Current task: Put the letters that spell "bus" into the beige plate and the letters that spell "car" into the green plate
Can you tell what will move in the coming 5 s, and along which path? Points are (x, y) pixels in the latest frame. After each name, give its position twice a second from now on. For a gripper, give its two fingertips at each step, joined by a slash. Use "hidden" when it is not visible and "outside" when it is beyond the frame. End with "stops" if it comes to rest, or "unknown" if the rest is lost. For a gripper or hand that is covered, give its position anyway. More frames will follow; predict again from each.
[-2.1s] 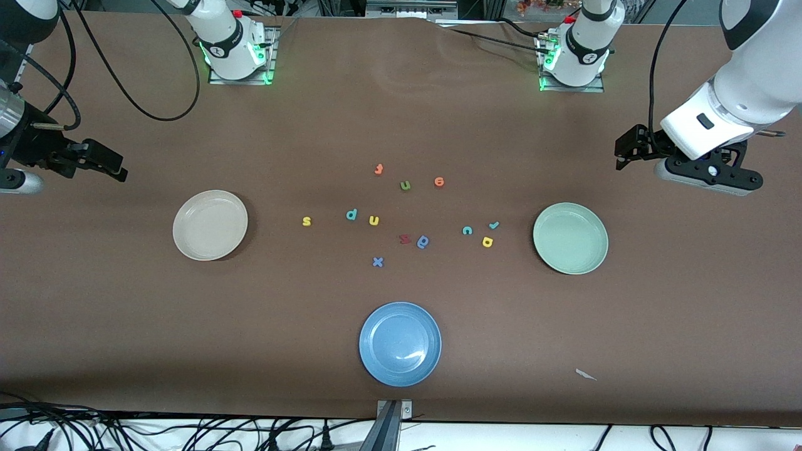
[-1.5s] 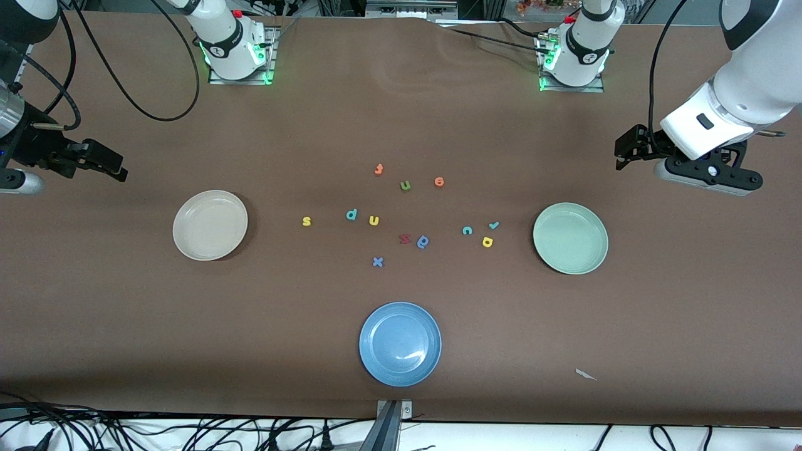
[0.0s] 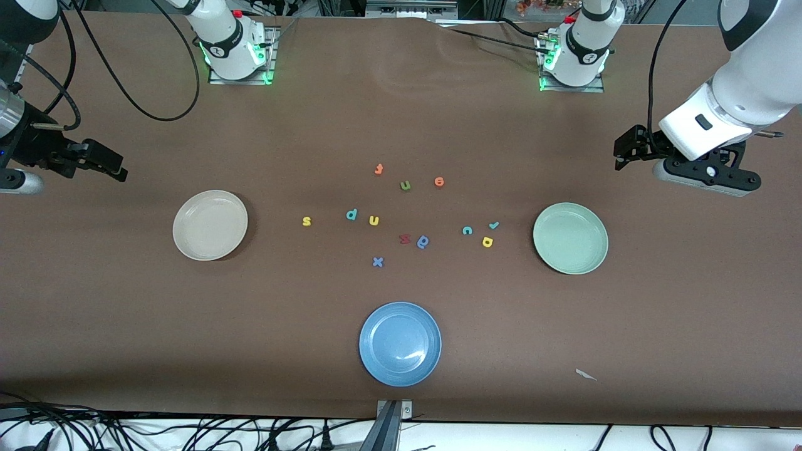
robot's left gripper: (618, 165)/(666, 176) (618, 165)/(666, 176) (617, 165)/(666, 176) (617, 165)/(666, 176) (617, 165)/(666, 176) (617, 165)/(666, 176) (617, 166)/(665, 177) (615, 167)/(663, 178) (578, 178)/(622, 192) (518, 205)/(553, 226) (494, 220)/(520, 243)
robot's right gripper: (77, 174)/(124, 178) (77, 174)/(124, 178) (77, 175)/(124, 178) (77, 175)/(124, 178) (77, 175)/(124, 178) (77, 175)/(124, 178) (77, 175)/(124, 178) (77, 175)/(124, 178) (86, 178)/(133, 180) (156, 196)/(199, 201) (244, 210)/(280, 215)

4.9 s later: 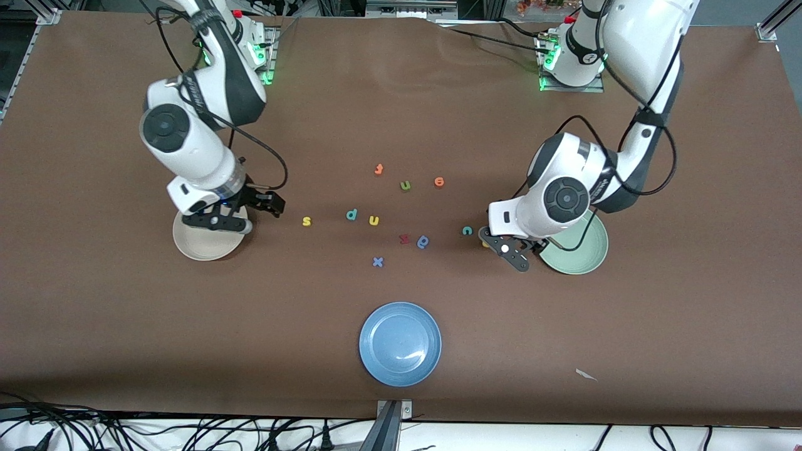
yellow letter s: (306, 222) (306, 222) (306, 222) (306, 222) (306, 222) hidden hidden (217, 219) stops
robot's left gripper: (495, 219)/(522, 243) (487, 213)/(510, 235) (487, 217)/(501, 231) (487, 221)/(496, 229) (489, 223)/(493, 228) (496, 223)/(500, 228) (537, 234)/(541, 240) (552, 237)/(555, 242) (548, 235)/(560, 252) (523, 225)/(546, 251) (485, 220)/(513, 240)
robot's right gripper: (239, 210)/(275, 215) (284, 217)/(316, 224) (288, 220)/(318, 227) (289, 218)/(316, 225) (299, 221)/(309, 224) (299, 223)/(306, 224) (250, 231)/(258, 232) (209, 218)/(217, 217) (201, 215)/(231, 215) (272, 211)/(304, 216) (312, 215)/(341, 227)

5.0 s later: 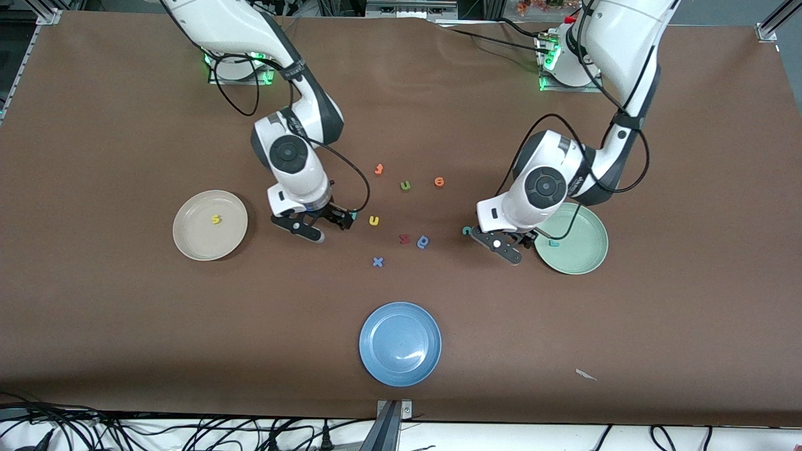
teal letter b: (351, 214) hidden hidden hidden hidden hidden hidden hidden hidden (214, 238) (214, 238)
robot's left gripper: (485, 221)/(513, 240) (478, 232)/(502, 248) (480, 235)/(498, 248) (485, 241)/(492, 247) (499, 238)/(507, 243) (551, 240)/(559, 246) (567, 227)/(574, 233) (564, 220)/(579, 234) (541, 212)/(569, 235) (485, 207)/(517, 219) (455, 224)/(485, 232)
robot's right gripper: (313, 214)/(342, 227) (336, 211)/(363, 226) (336, 212)/(359, 225) (339, 213)/(357, 223) (341, 214)/(356, 222) (346, 214)/(356, 220) (347, 216)/(355, 220) (290, 221)/(300, 224) (222, 215)/(232, 216) (197, 215)/(220, 215) (255, 212)/(289, 218)

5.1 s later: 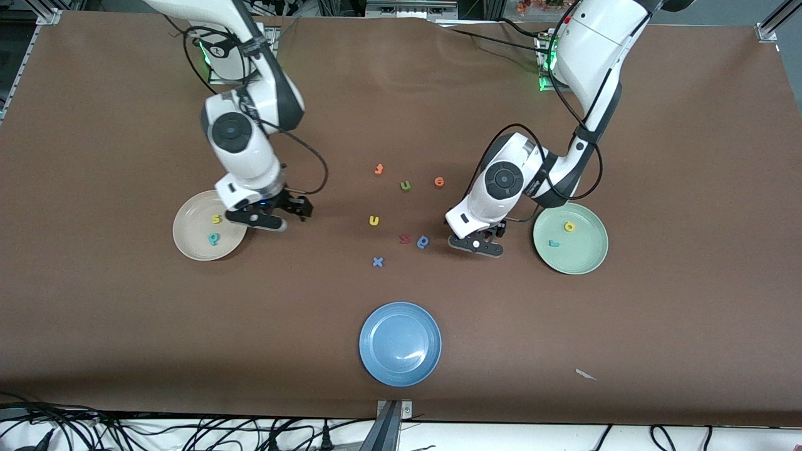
yellow letter u: (373, 220) (373, 220) hidden hidden hidden hidden hidden hidden hidden (202, 215) (202, 215)
robot's left gripper: (453, 226)/(483, 233) (454, 226)/(475, 232) (461, 228)/(472, 232) (468, 229)/(477, 231) (519, 235)/(529, 239) (571, 240)/(579, 246) (566, 237)/(576, 245) (564, 234)/(593, 255) (585, 207)/(623, 229) (605, 182)/(652, 192) (662, 168)/(712, 172)
robot's right gripper: (270, 212)/(304, 219) (325, 219)/(355, 232) (352, 216)/(380, 231) (356, 216)/(383, 230) (364, 216)/(383, 227) (370, 221)/(378, 225) (367, 223)/(375, 226) (303, 230)/(312, 233) (221, 217)/(230, 218) (188, 218)/(211, 218) (173, 210)/(211, 212)

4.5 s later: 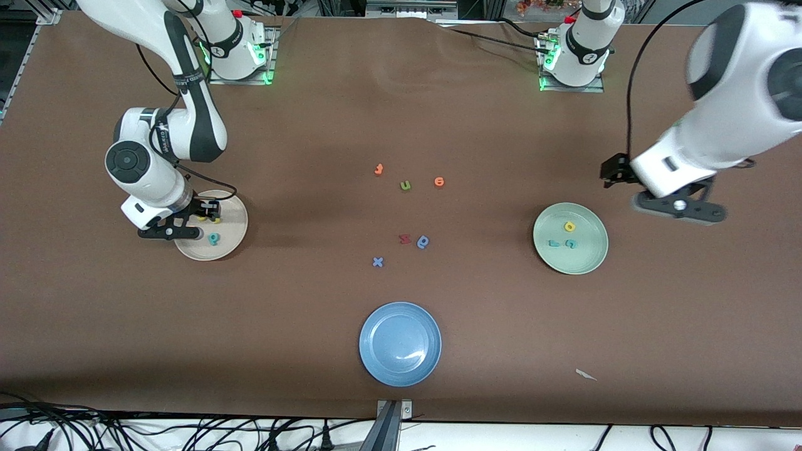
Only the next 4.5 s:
robot's left gripper: (605, 182)/(652, 192) (662, 168)/(712, 172) (653, 170)/(703, 175) (653, 169)/(704, 174) (653, 160)/(704, 166) stops
robot's right gripper: (188, 218)/(211, 218) (173, 210)/(211, 212) (152, 193)/(195, 197) (95, 178)/(144, 183) (92, 175)/(141, 180) (93, 159)/(141, 165) (91, 146)/(139, 151) (81, 143)/(128, 149) stops

